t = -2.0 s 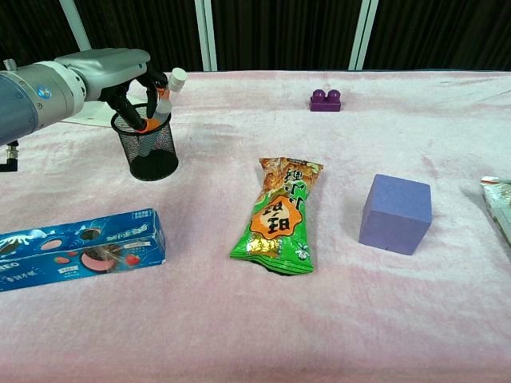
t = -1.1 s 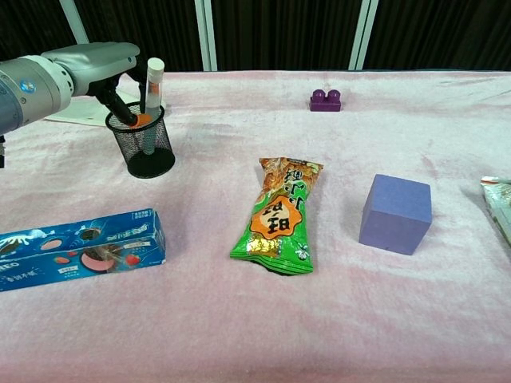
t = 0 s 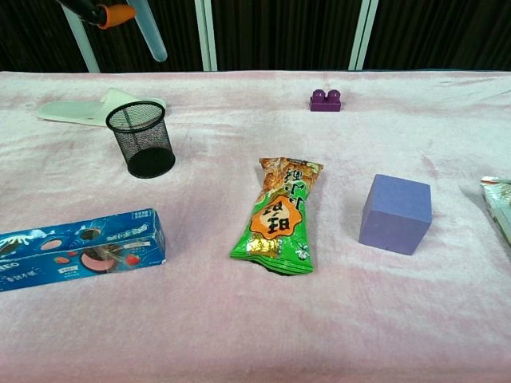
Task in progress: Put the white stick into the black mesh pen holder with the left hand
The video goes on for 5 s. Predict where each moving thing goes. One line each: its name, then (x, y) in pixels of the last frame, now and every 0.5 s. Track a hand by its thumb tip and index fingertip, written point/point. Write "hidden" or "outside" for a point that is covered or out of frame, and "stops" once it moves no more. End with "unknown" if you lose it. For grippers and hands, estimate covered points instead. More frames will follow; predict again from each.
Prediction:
white-capped translucent tube stick: (137, 3) hidden (191, 2) (263, 2) (155, 6) (182, 2) hidden hidden (141, 2) (214, 2) hidden
left robot hand: (134, 10)/(136, 0) (128, 0)/(128, 0) (159, 5)/(157, 0) outside (150, 7)/(153, 0) (160, 0)/(160, 0) outside outside (120, 0)/(121, 0) outside outside

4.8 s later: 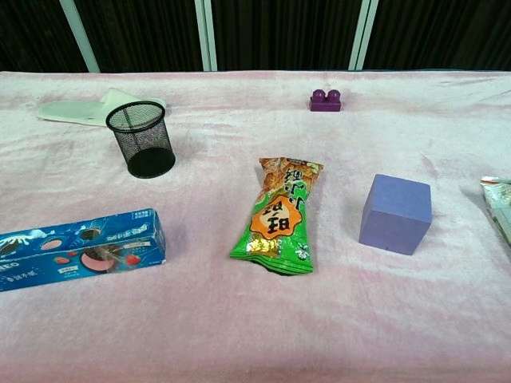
white-capped translucent tube stick: hidden hidden hidden (105, 26) (109, 49) (123, 71) (130, 90) (128, 99) (134, 106) (140, 109) (149, 112)
left robot hand: outside outside outside (99, 22)/(108, 6) (106, 51)/(113, 37) (123, 83)/(129, 69) (130, 103)/(137, 91) (128, 111)/(136, 98) (132, 117)/(141, 103) (138, 121)/(145, 104) (139, 120)/(149, 103)

